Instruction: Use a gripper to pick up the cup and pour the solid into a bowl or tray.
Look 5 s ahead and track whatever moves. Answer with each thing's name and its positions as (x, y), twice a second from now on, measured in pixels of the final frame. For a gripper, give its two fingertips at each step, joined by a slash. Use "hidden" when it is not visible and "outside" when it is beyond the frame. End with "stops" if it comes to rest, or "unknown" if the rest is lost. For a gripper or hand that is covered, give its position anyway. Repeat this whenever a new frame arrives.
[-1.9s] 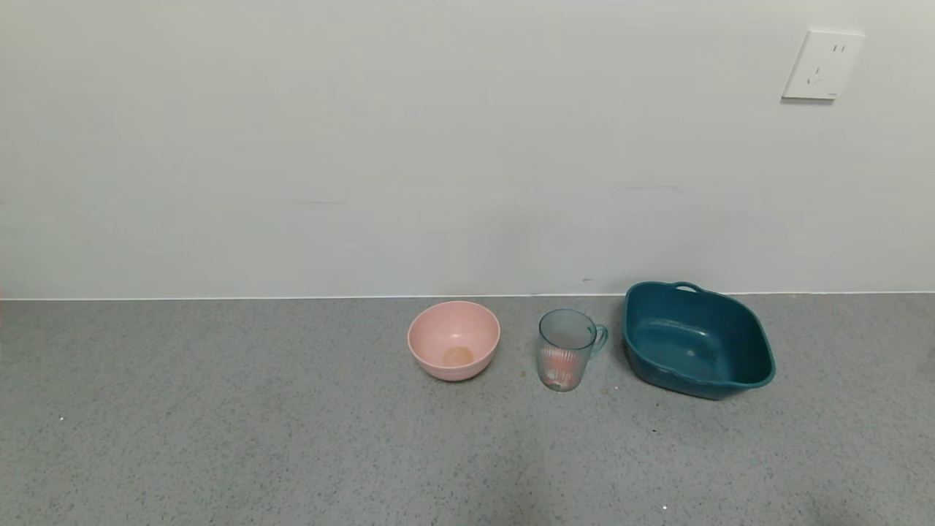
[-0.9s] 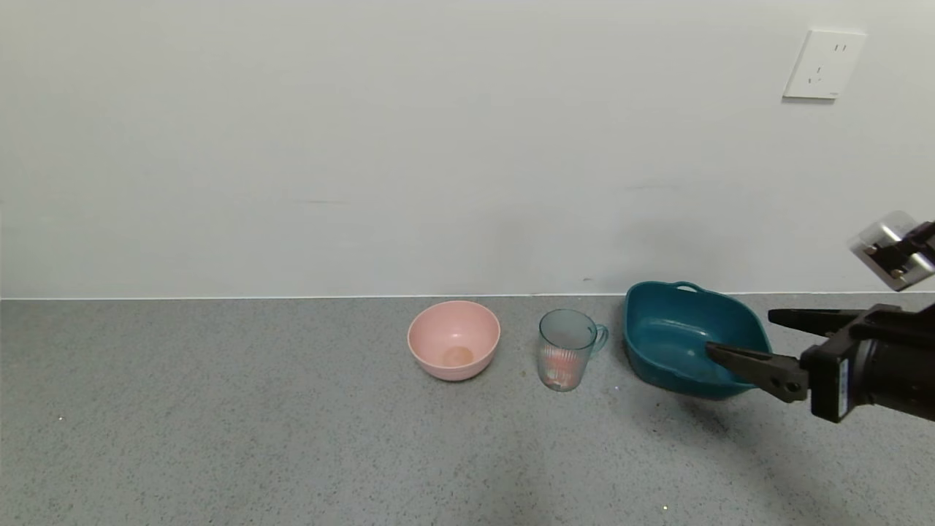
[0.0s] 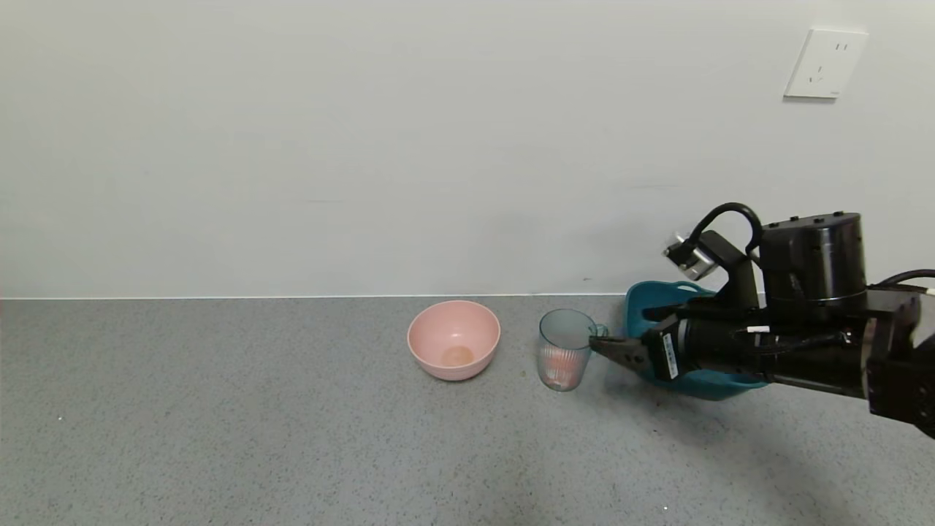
clear blue-tinted cup with handle: (567, 349) (567, 349) (567, 349) (567, 349) (567, 349) (565, 349) (564, 349) (564, 348) (563, 348) (565, 343) (587, 307)
small red and white pieces: (561, 367) (561, 367) (561, 367) (561, 367) (561, 367) (559, 367) (558, 366) (558, 366) (557, 365) (559, 360) (577, 326)
robot's right gripper: (597, 340)/(649, 312) (568, 372)/(616, 344) (557, 370)/(604, 347) (552, 370)/(599, 349) (544, 366)/(591, 348) (539, 367)/(587, 350) (538, 357)/(586, 340) (538, 357)/(586, 340) (543, 353)/(581, 340) (545, 349)/(582, 336) (557, 318)/(597, 306)

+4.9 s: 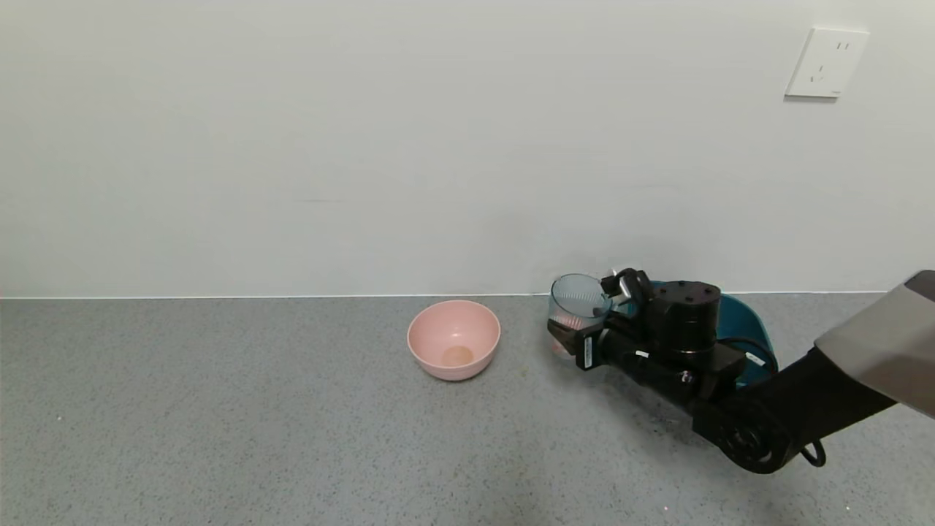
clear blue-tinted cup with handle: (579, 314) (639, 259) (697, 230) (745, 213) (770, 219) (782, 236) (788, 269) (791, 281) (783, 267) (767, 254) (757, 242)
small red and white pieces: (570, 333) (625, 280) (682, 252) (734, 235) (770, 238) (785, 243) hidden (804, 286) (790, 277) (764, 274) (731, 288)
robot's right gripper: (554, 324)/(594, 312) (606, 265)/(650, 259) (679, 219)/(727, 212) (714, 228)/(767, 208) (753, 237)/(810, 206) (767, 261)/(818, 222) (773, 293)/(816, 248) (782, 319)/(814, 271) (786, 291)/(800, 242) (770, 279)/(769, 231) (767, 263)/(751, 221)

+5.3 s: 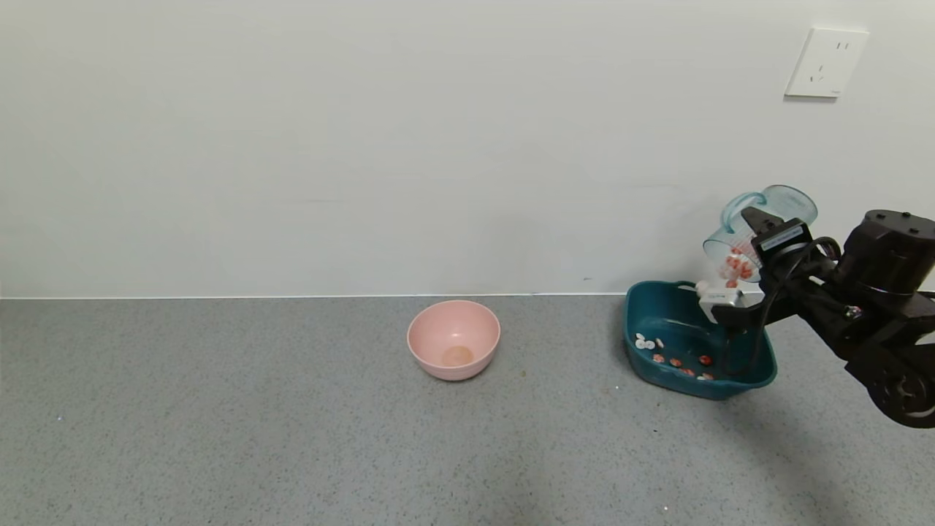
clear blue-tinted cup with handle: (757, 234) (753, 234) (755, 232) (764, 236) (774, 240) (764, 243) (737, 261) (697, 313) (671, 340) (652, 361) (632, 382)
small red and white pieces: (713, 305) (675, 355) stops
robot's right gripper: (767, 253)/(748, 214) (763, 256)/(740, 219) (764, 254)/(744, 216) (758, 270)/(768, 223) (767, 269)/(809, 226) (735, 246)/(799, 221) (703, 263)/(769, 249) (665, 316)/(727, 304) (638, 347)/(696, 334) (612, 381)/(664, 368) (605, 398)/(656, 383)

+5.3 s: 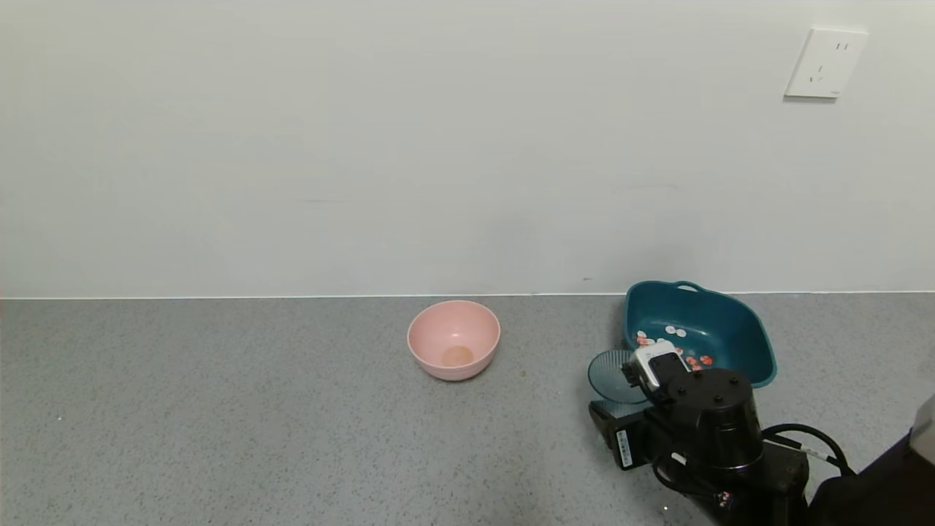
robot's right gripper: (600, 405)/(650, 390) (597, 411)/(647, 395) (593, 411)/(650, 393) (590, 412)/(652, 392) (596, 426)/(660, 402) (613, 417)/(680, 392) (637, 387)/(710, 365) (701, 373)/(789, 352) (770, 392)/(873, 372) (873, 419)/outside outside

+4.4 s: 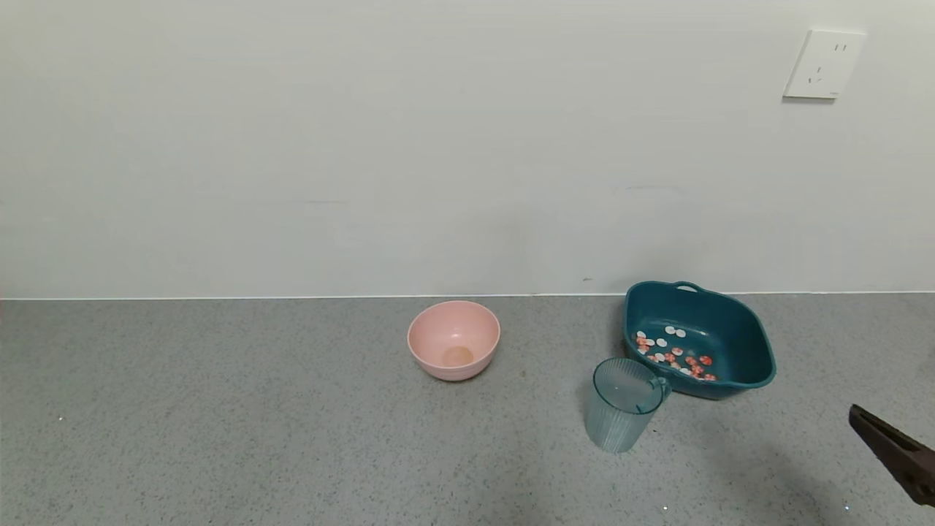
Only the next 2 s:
robot's right gripper: (851, 409)/outside outside outside outside outside

